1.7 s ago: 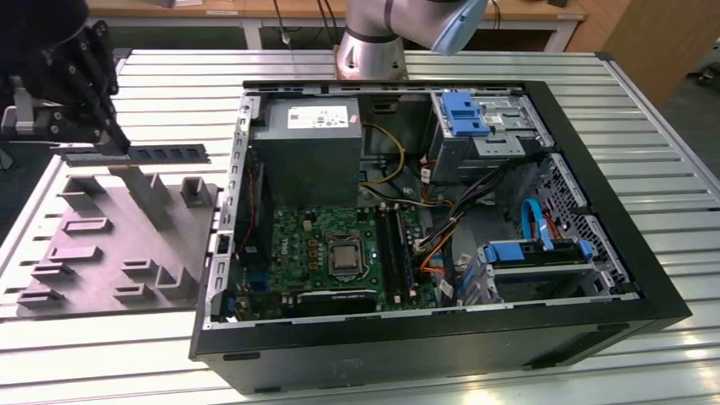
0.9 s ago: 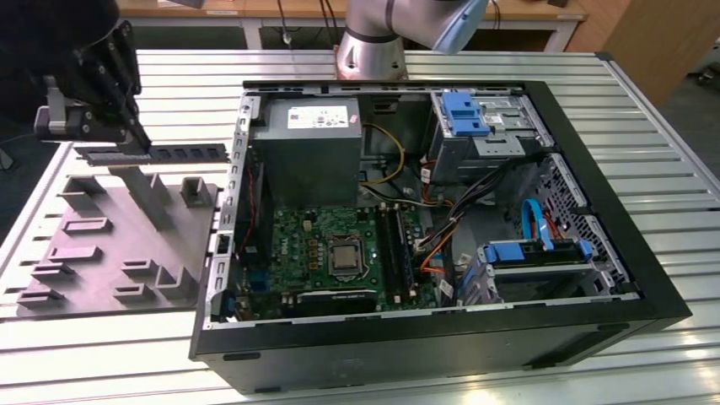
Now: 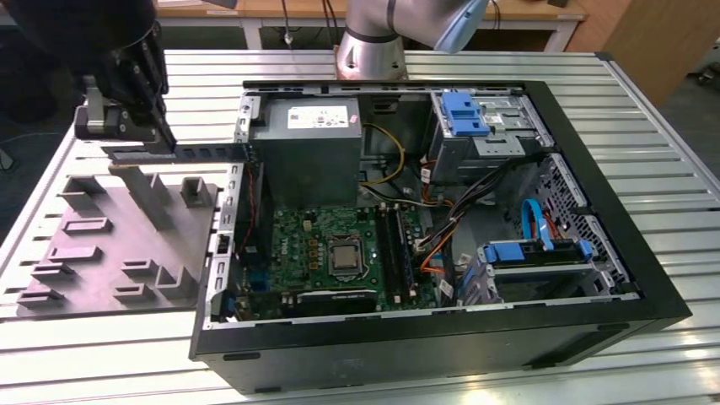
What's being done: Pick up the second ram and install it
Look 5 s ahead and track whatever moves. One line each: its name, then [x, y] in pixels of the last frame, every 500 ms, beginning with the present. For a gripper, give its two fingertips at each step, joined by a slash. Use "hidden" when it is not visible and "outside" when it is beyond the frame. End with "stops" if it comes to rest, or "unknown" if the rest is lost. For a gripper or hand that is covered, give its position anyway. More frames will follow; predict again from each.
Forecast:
RAM stick: [177, 153] [189, 153] [203, 153] [216, 152] [241, 151] [262, 151] [279, 151] [292, 151] [303, 154] [313, 157] [323, 162]
gripper: [166, 151]/[165, 152] [180, 151]/[179, 152] [194, 150]/[193, 152] [211, 150]/[211, 151] [229, 149]/[229, 151] [249, 149]/[249, 150] [269, 148]/[269, 149] [283, 148]/[283, 150] [294, 150]/[294, 151] [302, 155]/[302, 156] [316, 160]/[316, 161]

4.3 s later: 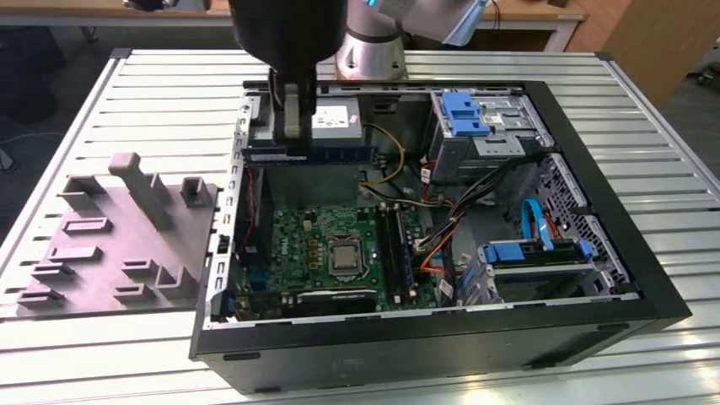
RAM stick: [309, 155] [319, 160] [329, 165] [339, 170] [345, 175] [348, 180] [348, 184] [348, 188] stops
gripper: [298, 153]/[298, 154] [310, 158]/[310, 159] [326, 162]/[326, 163] [335, 167]/[335, 169] [338, 173]/[338, 174] [339, 178]/[339, 179] [340, 182]/[340, 184] [340, 186]/[340, 187] stops

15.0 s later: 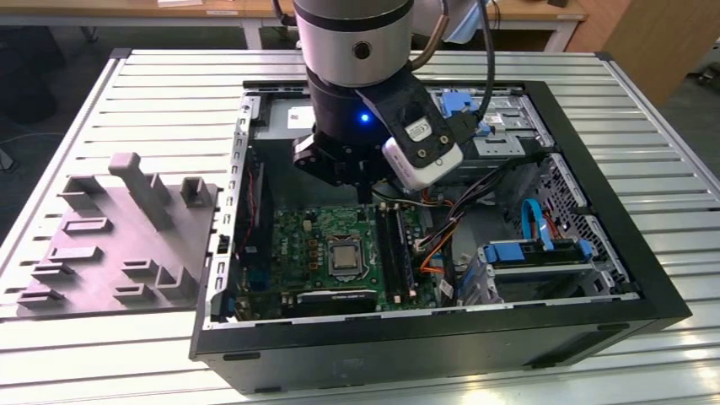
RAM stick: [366, 208] [358, 208] [358, 209] [361, 209] [368, 211] [375, 213] [378, 215] [378, 215] [381, 215] stops
gripper: [366, 199]/[365, 199] [360, 199]/[359, 199] [357, 200]/[356, 200] [360, 199]/[359, 199] [371, 199]/[369, 199] [376, 200]/[375, 200] [376, 203]/[375, 203] [376, 202]/[375, 202] [377, 201]/[376, 202] stops

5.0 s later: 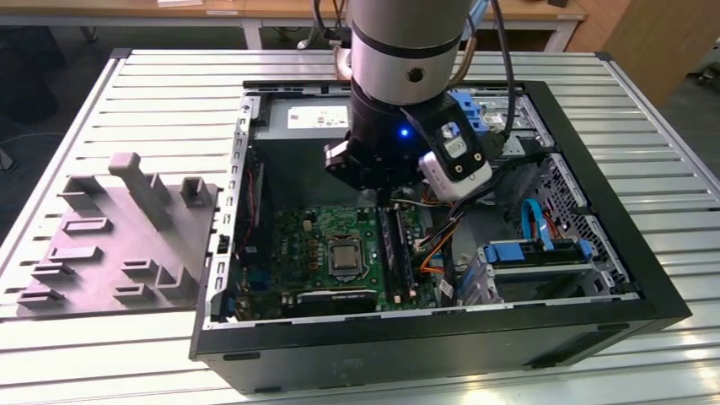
RAM stick: [385, 216] [385, 217] [386, 219] [387, 222] [389, 224] [390, 226] [390, 229] [391, 231] stops
gripper: [383, 202]/[382, 202] [383, 203]/[382, 203] [383, 205]/[382, 205] [384, 209]/[383, 209] [388, 210]/[387, 210] [389, 213]/[388, 213] [389, 215]/[388, 215] [390, 217]/[389, 217] [390, 218]/[389, 218] stops

